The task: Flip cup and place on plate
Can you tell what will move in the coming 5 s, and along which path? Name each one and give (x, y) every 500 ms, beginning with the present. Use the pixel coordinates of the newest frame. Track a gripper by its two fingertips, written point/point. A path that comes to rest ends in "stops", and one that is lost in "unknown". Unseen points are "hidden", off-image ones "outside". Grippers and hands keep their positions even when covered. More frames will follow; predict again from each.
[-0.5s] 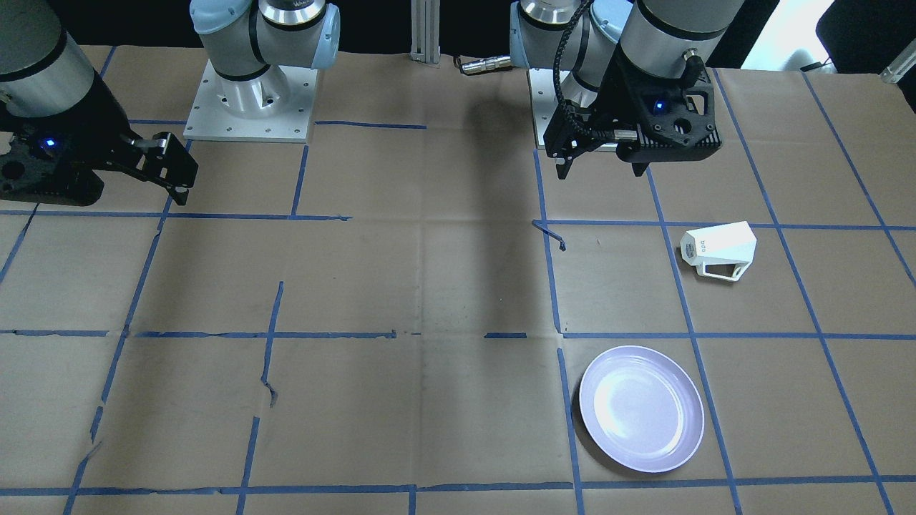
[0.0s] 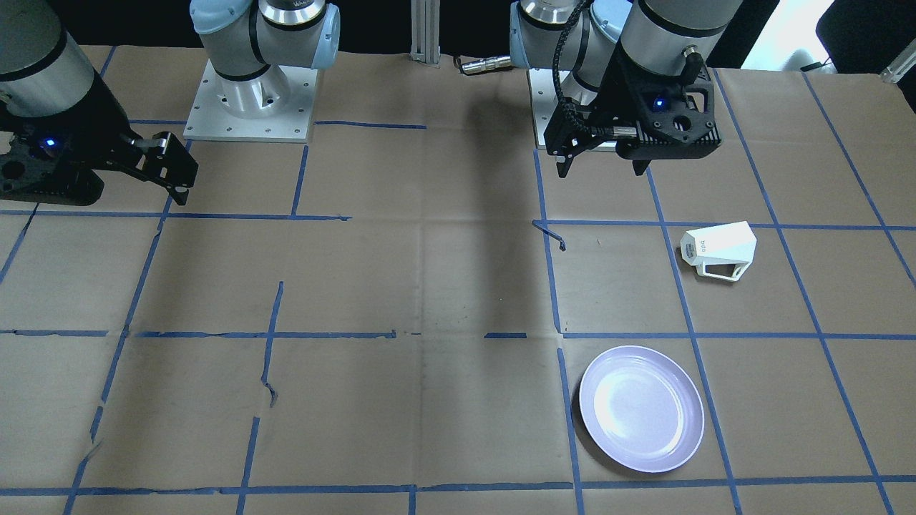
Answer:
white faceted cup with handle: (719, 249) (719, 249) (719, 249) (719, 249) (719, 249) (719, 249) (719, 249) (719, 249) (719, 252) (720, 254) (740, 237)
robot's left gripper: (633, 170)/(564, 172) (671, 165)/(602, 165) (762, 151)/(698, 150) (861, 145)/(805, 139) (854, 181)/(819, 162) (806, 229)/(795, 202) (766, 242)/(769, 211) (741, 248)/(753, 218) (733, 247)/(753, 220) (733, 246)/(749, 225) (741, 236)/(742, 235)

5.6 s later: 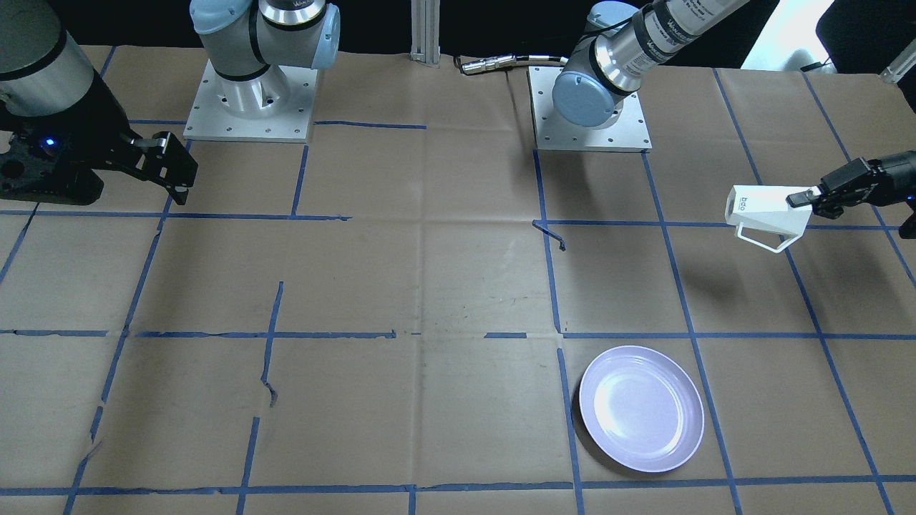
white faceted cup with handle: (769, 213) (777, 235) (770, 277) (727, 363) (686, 401) (656, 407) (653, 402) (650, 398) stops
robot's left gripper: (786, 204)/(787, 202) (800, 205)/(799, 204) (759, 260)/(757, 260) (694, 345)/(691, 345) (651, 405)/(648, 405) (629, 395)/(626, 395) (629, 395)/(626, 395) (650, 404)/(617, 399) (694, 366)/(628, 356) (696, 268)/(626, 264) (644, 201)/(573, 199)

